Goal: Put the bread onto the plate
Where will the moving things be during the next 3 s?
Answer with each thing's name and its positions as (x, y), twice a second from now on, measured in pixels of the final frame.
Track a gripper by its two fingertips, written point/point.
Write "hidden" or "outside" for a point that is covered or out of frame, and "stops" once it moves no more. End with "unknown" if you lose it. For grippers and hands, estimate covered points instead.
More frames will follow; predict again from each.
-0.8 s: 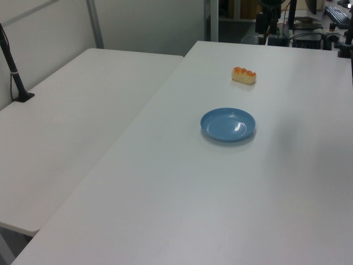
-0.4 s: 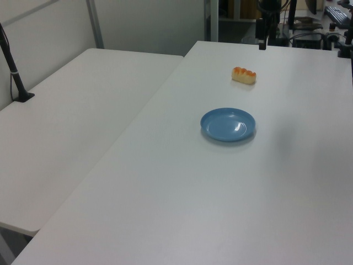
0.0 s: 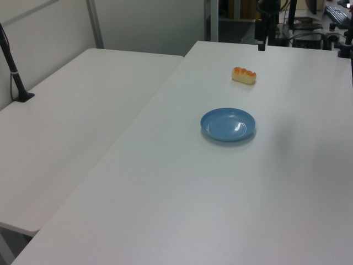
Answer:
bread loaf: (244, 76) (244, 76) (244, 76) (244, 76) (243, 75) (237, 72) (220, 99)
gripper: (272, 40)/(263, 51) (261, 43)/(251, 53) (248, 54)/(238, 65) (249, 66)/(239, 76) (248, 70)/(239, 79) (238, 70)/(236, 72) (221, 96)/(219, 98)

